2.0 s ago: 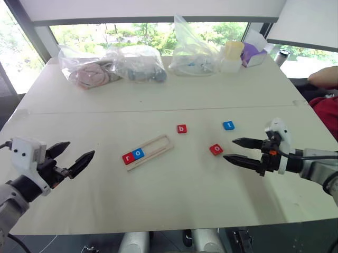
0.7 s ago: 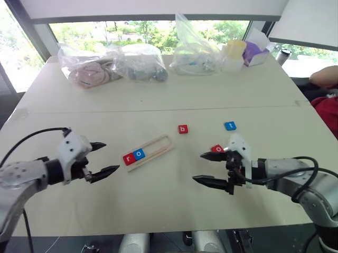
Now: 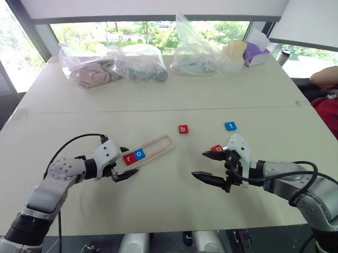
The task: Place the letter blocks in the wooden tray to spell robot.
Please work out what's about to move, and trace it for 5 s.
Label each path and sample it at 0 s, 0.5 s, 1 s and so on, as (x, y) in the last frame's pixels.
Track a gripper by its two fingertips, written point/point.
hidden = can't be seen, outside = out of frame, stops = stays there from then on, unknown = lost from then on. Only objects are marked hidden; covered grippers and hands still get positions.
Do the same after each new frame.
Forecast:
wooden tray: (148, 152) (153, 153) (170, 157) (170, 159) stops
red letter r block: (128, 159) (134, 158) (151, 155) (151, 156) stops
blue letter o block: (138, 154) (144, 154) (161, 154) stops
red letter b block: (183, 129) (183, 129) (183, 129) (182, 129) (181, 129) (180, 130) (189, 128) (230, 134) (236, 155) stops
left gripper: (129, 150)/(139, 170) (135, 153)/(140, 169) (153, 150)/(153, 167) (146, 143)/(149, 161) (136, 133)/(143, 152) (126, 123)/(138, 144) (132, 122)/(144, 143) (158, 123)/(166, 148) (162, 128)/(169, 154) (159, 137)/(164, 164) (156, 142)/(160, 169)
right gripper: (202, 154)/(191, 173) (203, 151)/(192, 170) (212, 150)/(199, 166) (203, 141)/(191, 156) (191, 130)/(180, 143) (178, 118)/(169, 131) (187, 121)/(183, 131) (229, 127)/(224, 138) (239, 148)/(230, 157) (243, 147)/(231, 162) (242, 150)/(232, 168)

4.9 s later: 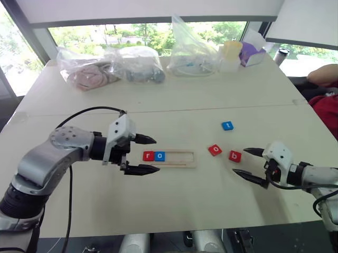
red letter b block: (235, 157) (235, 157) (193, 141) (172, 149) (170, 155) stops
red letter o block: (214, 150) (214, 150) hidden hidden hidden hidden hidden (214, 150) (214, 149) (211, 149) (200, 151)
left gripper: (157, 142)/(161, 169) (154, 143)/(159, 169) (139, 141)/(144, 166) (128, 154)/(135, 179) (127, 154)/(135, 180) (135, 149)/(142, 175) (146, 143)/(153, 169) (156, 139)/(163, 166) (153, 146)/(159, 175) (149, 151)/(154, 180) (147, 151)/(152, 179)
right gripper: (243, 150)/(232, 169) (236, 152)/(231, 163) (194, 136)/(192, 148) (173, 144)/(171, 155) (170, 149)/(169, 161) (183, 147)/(179, 160) (204, 143)/(194, 158) (219, 140)/(206, 158) (212, 137)/(211, 156) (206, 142)/(210, 155) (196, 144)/(198, 157)

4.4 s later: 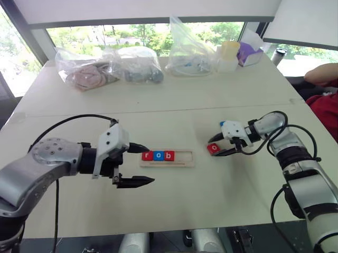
red letter o block: (213, 149) (202, 151) (191, 153) (182, 155) stops
blue letter t block: (227, 125) (227, 125) (227, 125) (227, 125) (227, 125) (227, 125) (227, 125) (227, 125) (227, 125) (227, 125) (224, 136)
left gripper: (149, 151)/(155, 180) (147, 151)/(152, 179) (145, 151)/(150, 179) (144, 151)/(148, 179) (144, 150)/(149, 178) (145, 150)/(150, 178) (146, 151)/(151, 178) (148, 148)/(153, 175) (155, 131)/(162, 157) (161, 116)/(170, 141) (163, 130)/(168, 157)
right gripper: (208, 142)/(212, 155) (198, 144)/(200, 157) (188, 146)/(189, 159) (180, 148)/(178, 161) (188, 139)/(183, 157) (191, 137)/(185, 158) (186, 137)/(180, 160) (184, 133)/(180, 156) (207, 123)/(199, 140) (226, 118)/(216, 128) (224, 130)/(218, 139)

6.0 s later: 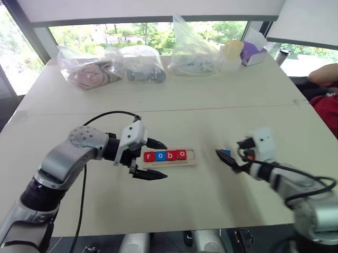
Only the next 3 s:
blue letter t block: (225, 154) (225, 154) (222, 154) (207, 153) (192, 152) stops
left gripper: (167, 149)/(168, 176) (162, 148)/(163, 176) (155, 149)/(158, 176) (153, 150)/(156, 176) (150, 150)/(153, 177) (151, 149)/(154, 176) (151, 148)/(155, 175)
right gripper: (237, 143)/(215, 150) (235, 144)/(226, 162) (225, 148)/(222, 163) (210, 147)/(209, 160) (195, 146)/(195, 157) stops

